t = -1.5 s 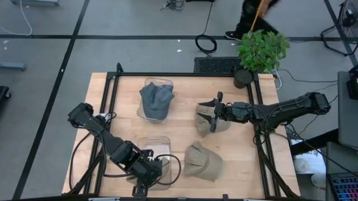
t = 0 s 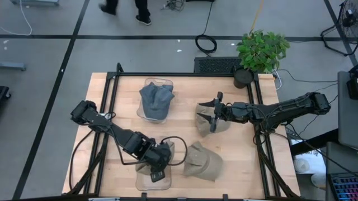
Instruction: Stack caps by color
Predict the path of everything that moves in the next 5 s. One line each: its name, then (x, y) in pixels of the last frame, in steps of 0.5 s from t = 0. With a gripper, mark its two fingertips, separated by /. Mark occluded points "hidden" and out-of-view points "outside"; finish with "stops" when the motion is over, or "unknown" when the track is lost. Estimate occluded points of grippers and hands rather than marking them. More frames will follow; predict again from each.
khaki cap: (155, 159) (152, 156) (153, 156) (154, 156) (156, 155) (163, 154) (164, 159) (165, 161) stops
clear plastic bin: (154, 163) (154, 163) (154, 163) (154, 163) (155, 162) (159, 160) stops
robot's left gripper: (160, 161)/(162, 169) (152, 144)/(155, 154) (143, 143)/(147, 153) (149, 171)/(149, 172) (137, 163)/(138, 163) (152, 148)/(153, 148) (158, 156)/(158, 156) (158, 156)/(158, 156) (164, 150)/(164, 150) (156, 129)/(156, 129) (146, 117)/(146, 118)
robot's right gripper: (197, 113)/(199, 105) (197, 113)/(199, 105) (197, 113)/(199, 105) (197, 113)/(199, 105) (197, 113)/(199, 105) (197, 114)/(199, 106) (198, 114)/(199, 106) (198, 114)/(199, 106) (198, 114)/(200, 106) (204, 114)/(205, 106) (220, 112)/(224, 106)

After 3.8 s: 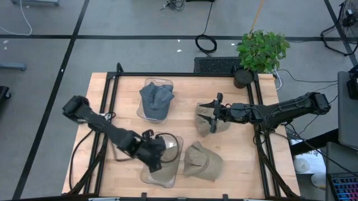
khaki cap: (211, 119) (211, 119) (211, 119) (211, 119) (211, 119) (205, 119) (197, 118) (194, 118) (194, 118) (192, 118) (190, 117)
robot's left gripper: (162, 151)/(162, 152) (161, 137)/(161, 138) (147, 118)/(147, 119) stops
robot's right gripper: (198, 114)/(199, 106) (200, 114)/(202, 107) (213, 113)/(215, 106) (225, 120)/(229, 116) (227, 121)/(232, 118) (217, 122)/(221, 120) (215, 119)/(217, 118) (215, 120)/(217, 118) (211, 121)/(214, 119) (209, 120)/(212, 119) (205, 120)/(207, 118)

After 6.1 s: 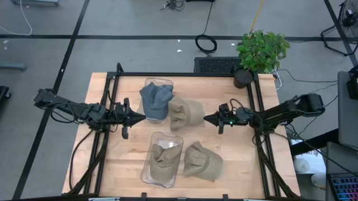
khaki cap: (185, 113) (184, 104) (184, 95) (180, 104) (178, 104) (178, 104) (177, 104) (176, 107) (174, 114) (171, 124) (170, 141)
robot's left gripper: (146, 117)/(146, 118) (146, 117)/(146, 118) (146, 117)/(146, 118) (149, 115)/(149, 117) (157, 107)/(158, 110) (164, 105)/(165, 112) (166, 110)/(163, 117) (171, 121)/(171, 121) (169, 116)/(169, 116) (177, 120)/(177, 120) (172, 142)/(172, 142)
robot's right gripper: (203, 118)/(203, 118) (208, 111)/(208, 111) (205, 105)/(205, 105) (204, 111)/(204, 111) (203, 111)/(203, 111) (203, 110)/(203, 110) (203, 108)/(203, 108) (202, 109)/(202, 108) (202, 112)/(202, 110) stops

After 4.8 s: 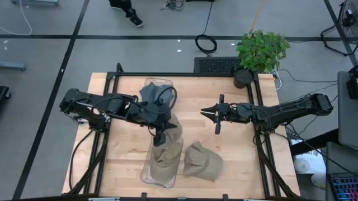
khaki cap: (169, 130) (172, 159) (171, 149) (171, 148) (171, 147) (172, 145) (171, 145) (179, 139) (194, 128) (175, 150) (157, 165)
robot's left gripper: (176, 125)/(176, 125) (169, 151)/(169, 151) (167, 152)/(167, 152) (168, 151)/(168, 151) (168, 150)/(168, 150) (170, 146)/(170, 146) (178, 127)/(177, 133) (160, 98)/(163, 110) (147, 95)/(149, 103) (136, 83)/(138, 90) (136, 82)/(138, 89)
robot's right gripper: (201, 112)/(201, 110) (198, 121)/(198, 120) (190, 134)/(189, 130) (186, 146)/(180, 138) (185, 152)/(178, 145) (182, 152)/(182, 151) (181, 151)/(181, 151) (189, 144)/(189, 144) (204, 138)/(204, 138) (188, 157)/(188, 157) (167, 178)/(167, 178)

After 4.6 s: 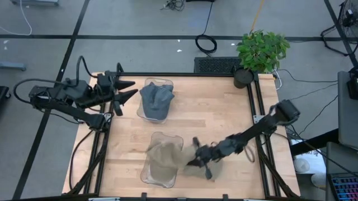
khaki cap: (171, 155) (153, 167) (152, 172) (151, 171) (156, 166) (161, 161) (164, 157) stops
robot's right gripper: (183, 164)/(183, 164) (165, 175)/(165, 175) (165, 182)/(165, 182) (164, 179)/(164, 178) (168, 177)/(168, 168) (175, 166)/(176, 155) (177, 167)/(178, 157) (183, 165)/(184, 155) (188, 161)/(189, 151) (189, 161)/(190, 152) (195, 159)/(195, 149)

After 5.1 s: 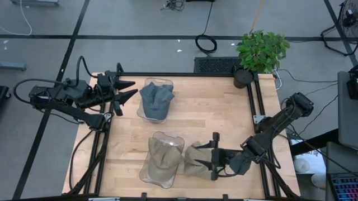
robot's right gripper: (195, 159)/(196, 149) (195, 159)/(196, 148) (193, 164)/(193, 153) (175, 162)/(175, 162) (172, 151)/(172, 151) (175, 150)/(175, 150) (214, 174)/(214, 174) (218, 168)/(219, 167) (201, 169)/(200, 157) (200, 163)/(200, 152) (199, 165)/(199, 156)

